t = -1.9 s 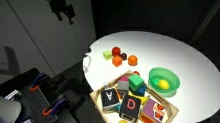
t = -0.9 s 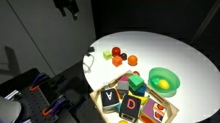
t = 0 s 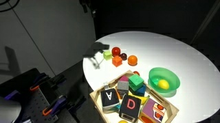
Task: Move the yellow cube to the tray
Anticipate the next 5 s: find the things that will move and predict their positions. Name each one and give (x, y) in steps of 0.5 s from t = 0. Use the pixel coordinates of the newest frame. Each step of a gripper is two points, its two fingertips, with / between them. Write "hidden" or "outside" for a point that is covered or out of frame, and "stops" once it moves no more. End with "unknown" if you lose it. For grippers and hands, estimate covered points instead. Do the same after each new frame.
yellow-green cube: (108, 55) (108, 55) (108, 55) (108, 55) (108, 55) (108, 55) (108, 55) (108, 55) (108, 55) (107, 54) (107, 50)
gripper: (93, 17)/(86, 13) (101, 25)/(95, 20) (106, 34)/(102, 30) (108, 38)/(104, 33) (108, 38)/(104, 33) (109, 46)/(105, 41) (110, 51)/(105, 46) (110, 53)/(105, 48) (110, 56)/(105, 51) (108, 57)/(106, 54) (108, 52)/(106, 50)

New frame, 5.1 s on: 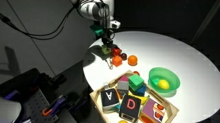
yellow-green cube: (107, 49) (109, 48) (115, 50) (123, 55) (131, 60) (137, 67) (141, 76) (143, 85) (146, 93) (150, 90) (152, 88)
gripper: (108, 51)/(105, 49) (109, 51)/(106, 48) (116, 52)/(114, 48) (124, 57)/(122, 52) (131, 65)/(130, 59) (137, 73)/(136, 65) (140, 82)/(141, 73) (141, 92)/(143, 82) (145, 100)/(146, 89) (151, 98)/(150, 87) (152, 95)/(151, 85)

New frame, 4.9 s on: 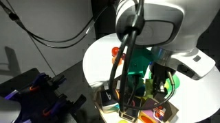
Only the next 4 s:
yellow-green cube: (152, 88) (148, 86) (146, 86) (152, 93) stops
gripper: (153, 95)/(152, 85) (148, 91)/(147, 82) (145, 90)/(143, 79) (142, 85)/(138, 71) (139, 76)/(134, 63) (132, 65)/(127, 54) (121, 56)/(115, 47) (109, 49)/(102, 42) (102, 42)/(94, 36)

